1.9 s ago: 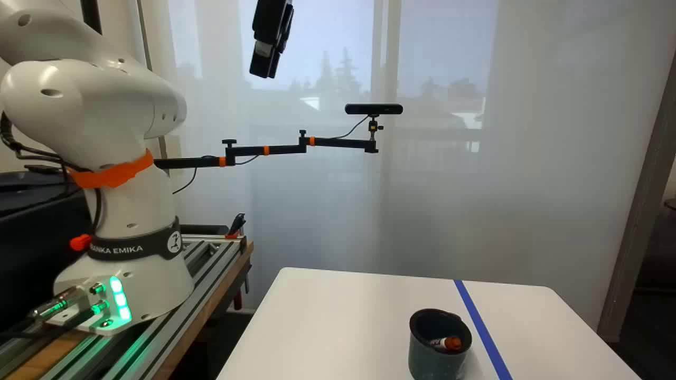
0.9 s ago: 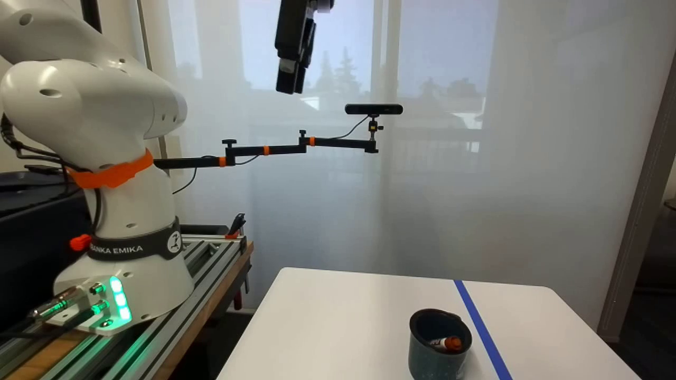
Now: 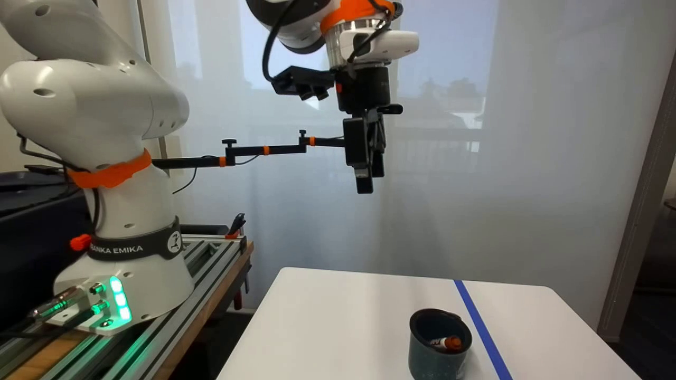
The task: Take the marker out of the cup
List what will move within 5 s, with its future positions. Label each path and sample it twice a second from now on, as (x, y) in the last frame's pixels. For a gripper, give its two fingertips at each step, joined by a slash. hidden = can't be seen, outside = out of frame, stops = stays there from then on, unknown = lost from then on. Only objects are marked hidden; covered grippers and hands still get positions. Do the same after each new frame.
gripper: (367, 194)/(377, 179) (377, 212)/(387, 195) (402, 216)/(409, 196) (411, 240)/(418, 216) (427, 273)/(432, 245) (443, 297)/(444, 268) (449, 319)/(450, 289) (446, 333)/(447, 301) (452, 348)/(453, 315) (452, 349)/(452, 317) (457, 349)/(456, 324)

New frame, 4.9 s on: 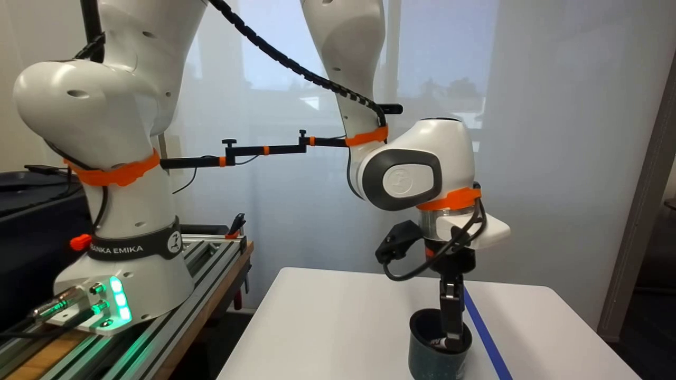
white marker with orange cap: (443, 344) (443, 344) (444, 344) (446, 344) (447, 341) (455, 327) (465, 313) (457, 332) (444, 354) (435, 365) (436, 378)
gripper: (455, 348)/(455, 320) (458, 351)/(458, 329) (457, 352)/(457, 334) (463, 344)/(462, 337) (464, 340)/(464, 333) (477, 315)/(476, 309) (493, 297)/(492, 292) (497, 316)/(497, 309) (475, 341)/(477, 334) (453, 359)/(456, 351) outside

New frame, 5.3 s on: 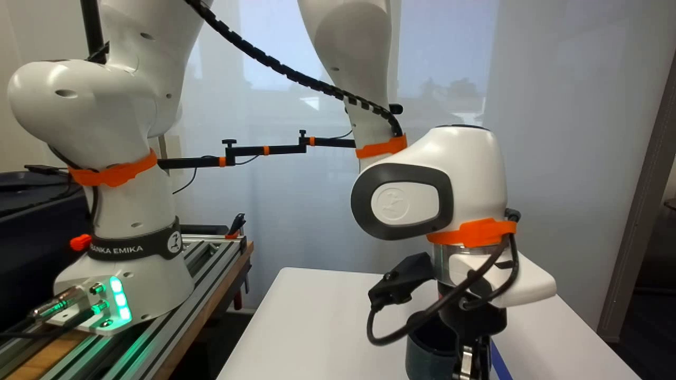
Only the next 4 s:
gripper: outside outside outside outside (510, 359)/(510, 318) (465, 313)/(478, 282) (437, 277)/(450, 255) (441, 258)/(454, 239) (442, 254)/(456, 234)

